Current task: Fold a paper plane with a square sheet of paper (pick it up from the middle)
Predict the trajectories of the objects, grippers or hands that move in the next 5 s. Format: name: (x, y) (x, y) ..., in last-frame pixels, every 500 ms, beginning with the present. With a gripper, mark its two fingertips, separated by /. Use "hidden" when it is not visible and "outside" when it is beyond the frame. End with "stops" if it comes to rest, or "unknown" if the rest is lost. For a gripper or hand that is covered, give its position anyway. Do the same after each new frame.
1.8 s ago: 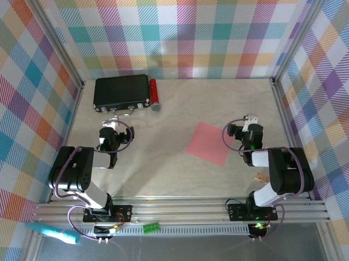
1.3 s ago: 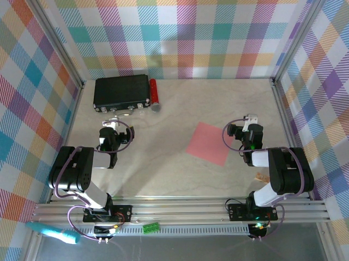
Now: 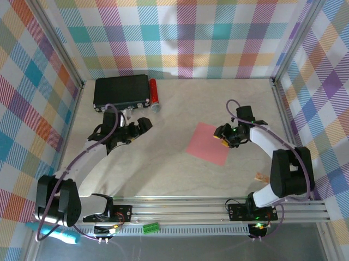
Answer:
pink square paper: (210, 144) (207, 144) (187, 149) (173, 153) (172, 154) (172, 154) (172, 153) (171, 153) (171, 153) (173, 148) (175, 142)
robot's left gripper: (138, 133)/(151, 125) (147, 140)/(160, 132) (147, 141)/(160, 133) (146, 146)/(161, 139) (159, 151)/(177, 152) (165, 151)/(180, 153) (166, 152)/(179, 154) (164, 152)/(179, 154) (159, 157)/(175, 159) (161, 159)/(173, 160) (167, 152)/(171, 152)
robot's right gripper: (215, 136)/(222, 142) (211, 143)/(218, 148) (190, 148)/(198, 151) (173, 149)/(183, 153) (201, 139)/(215, 147) (205, 140)/(219, 148) stops

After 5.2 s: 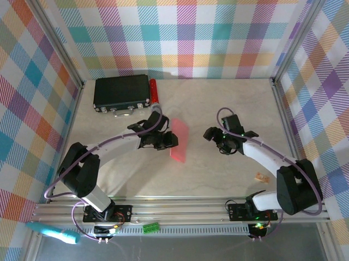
pink square paper: (176, 140) (182, 146) (183, 148) (182, 148) (181, 147) (179, 146) (176, 145) (173, 145) stops
robot's left gripper: (173, 145)/(177, 144) (181, 149)/(183, 148) (176, 153)/(179, 152) (172, 153)/(178, 151) (166, 150)/(179, 149) (163, 149)/(175, 149) (160, 148)/(171, 149) (159, 149)/(167, 150) (159, 148)/(166, 149) (157, 151)/(164, 151) (157, 151)/(163, 149)
robot's right gripper: (206, 137)/(218, 146) (198, 141)/(202, 144) (189, 147)/(190, 148) (189, 151)/(191, 151) (188, 149)/(189, 150) (185, 146)/(186, 147) (186, 145)/(188, 146) (183, 147)/(185, 148) (179, 148)/(181, 149) (180, 145)/(186, 148) (179, 145)/(185, 148)

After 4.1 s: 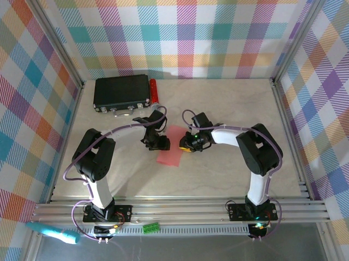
pink square paper: (172, 146) (171, 146) (170, 146) (170, 146) (170, 145) (170, 145) (176, 140) (180, 134) (177, 132) (174, 130) (176, 134)
robot's left gripper: (159, 148)/(166, 149) (157, 151)/(164, 150) (157, 151)/(163, 149) (158, 151)/(163, 149) (158, 151)/(163, 149) (158, 150)/(164, 148) (155, 139)/(166, 134) (164, 144)/(170, 141) (158, 150)/(164, 147) (154, 144)/(160, 141) (166, 149)/(171, 146)
robot's right gripper: (179, 147)/(182, 149) (180, 145)/(186, 148) (179, 145)/(185, 148) (176, 146)/(181, 149) (174, 146)/(178, 148) (175, 148)/(176, 148) (183, 140)/(183, 140) (182, 133)/(182, 134) (173, 135)/(173, 135) (177, 131)/(177, 131) (174, 130)/(174, 131)

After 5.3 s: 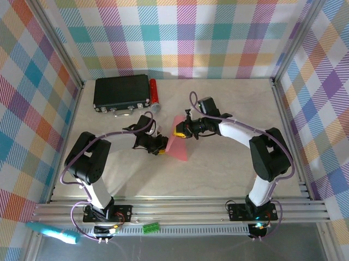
pink square paper: (177, 138) (178, 144) (180, 144) stops
robot's left gripper: (167, 150)/(172, 147) (158, 148)/(164, 145) (165, 149)/(174, 144) (171, 149)/(180, 146) (170, 150)/(178, 147) (170, 150)/(179, 149) stops
robot's right gripper: (173, 134)/(173, 134) (176, 142)/(176, 142) (181, 144)/(181, 145) (183, 145)/(183, 146) (185, 147)/(185, 147) (190, 142)/(195, 145) (197, 143)/(202, 146) (198, 145)/(202, 148) (198, 145)/(203, 148) (198, 145)/(203, 148) (196, 146)/(199, 148)

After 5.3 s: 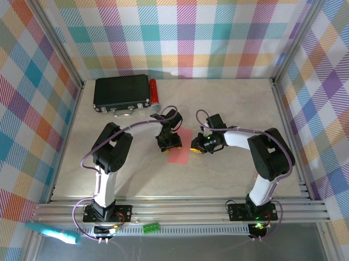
robot's left gripper: (169, 152)/(177, 151) (169, 152)/(177, 151) (169, 150)/(178, 147) (173, 147)/(178, 145) (167, 144)/(173, 142) (184, 144)/(184, 144) (182, 146)/(182, 146) (169, 146)/(169, 146) (181, 140)/(181, 140) (176, 143)/(176, 143) (168, 137)/(168, 137)

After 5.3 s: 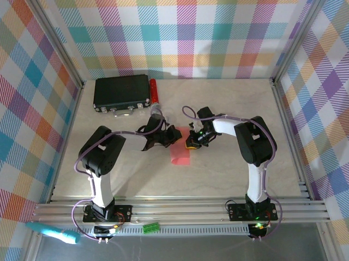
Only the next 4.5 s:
robot's left gripper: (182, 136)/(182, 136) (169, 136)/(169, 136) (177, 131)/(178, 131) (177, 133)/(177, 133) (168, 130)/(168, 130) (176, 126)/(176, 126) (169, 128)/(170, 128) (168, 128)/(168, 128) (174, 146)/(174, 146) (171, 150)/(171, 150)

